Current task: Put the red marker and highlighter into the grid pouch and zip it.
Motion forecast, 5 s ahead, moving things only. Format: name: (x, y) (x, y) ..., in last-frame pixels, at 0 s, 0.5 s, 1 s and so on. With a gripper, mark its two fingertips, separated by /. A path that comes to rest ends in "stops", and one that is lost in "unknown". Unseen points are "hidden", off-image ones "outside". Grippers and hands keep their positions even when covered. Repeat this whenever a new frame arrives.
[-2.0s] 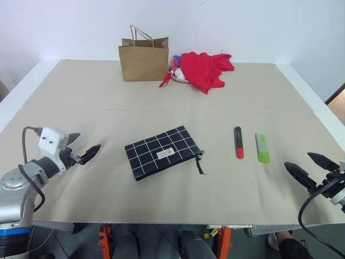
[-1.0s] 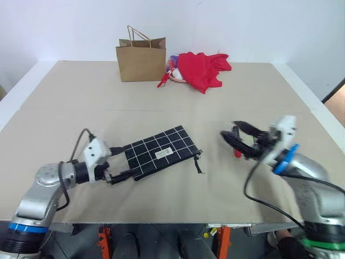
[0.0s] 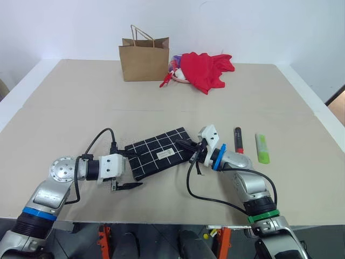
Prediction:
black grid pouch: (163, 153) (164, 152) (167, 149) (170, 148) (172, 149) (174, 149) (180, 151) (185, 151) stops
left gripper: (140, 155)/(143, 183) (150, 154)/(150, 175) (156, 163)/(153, 166) (160, 159)/(154, 162) (160, 158)/(154, 161) (160, 159)/(155, 162) (165, 158)/(160, 161) (170, 156)/(166, 160) stops
right gripper: (175, 142)/(177, 140) (176, 142)/(178, 140) (184, 137)/(186, 134) (200, 142)/(207, 131) (208, 162)/(217, 147) (209, 155)/(211, 153) (184, 158)/(185, 156) (163, 162)/(165, 157) (161, 166)/(164, 153) (230, 145)/(244, 132) (229, 149)/(250, 146)

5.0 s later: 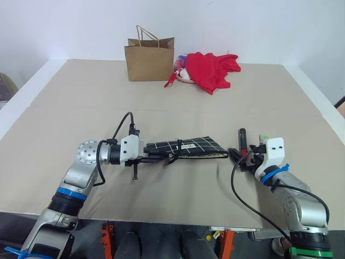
black grid pouch: (185, 150) (184, 150) (185, 151) (187, 151) (187, 153) (188, 153) (189, 154) (188, 154) (187, 153) (189, 153) (191, 153)
red and black marker: (243, 144) (237, 143) (222, 146) (219, 163) (222, 166) (221, 163) (209, 161) (200, 157) (196, 155) (198, 155) (201, 156)
green highlighter: (263, 148) (263, 148) (263, 148) (263, 148) (263, 148) (263, 148) hidden hidden (264, 151) (244, 159) (224, 166)
right gripper: (229, 149)/(250, 146) (233, 149)/(242, 145) (222, 153)/(227, 145) (222, 170)/(224, 160) (227, 174)/(229, 163) (225, 170)/(228, 160) (218, 165)/(222, 155) (243, 151)/(259, 145) (251, 148)/(272, 146) (238, 161)/(251, 154) (226, 173)/(231, 161)

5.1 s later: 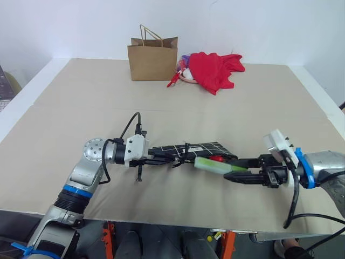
red and black marker: (201, 156) (203, 158) (204, 160) hidden hidden (205, 155) (205, 154) (207, 155) (209, 156) hidden (210, 156)
green highlighter: (220, 167) (223, 172) (220, 169) (213, 164) (211, 172) (210, 172) (212, 168) (213, 161) (208, 158) hidden hidden
right gripper: (223, 176)/(226, 162) (227, 179)/(230, 166) (223, 181)/(225, 163) (217, 186)/(216, 158) (221, 196)/(211, 163) (229, 200)/(220, 173) (225, 199)/(223, 193) (217, 193)/(217, 190) (204, 176)/(204, 166) (187, 163)/(186, 140) (185, 154)/(184, 136)

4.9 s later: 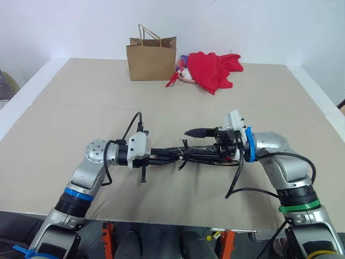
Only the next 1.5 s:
black grid pouch: (196, 155) (196, 155) (193, 155) (187, 154)
left gripper: (180, 156)/(176, 160) (180, 156)/(176, 160) (175, 157)/(171, 161) (169, 159)/(164, 162)
right gripper: (185, 154)/(184, 133) (181, 152)/(182, 148) (218, 162)/(218, 159) (251, 166)/(251, 162)

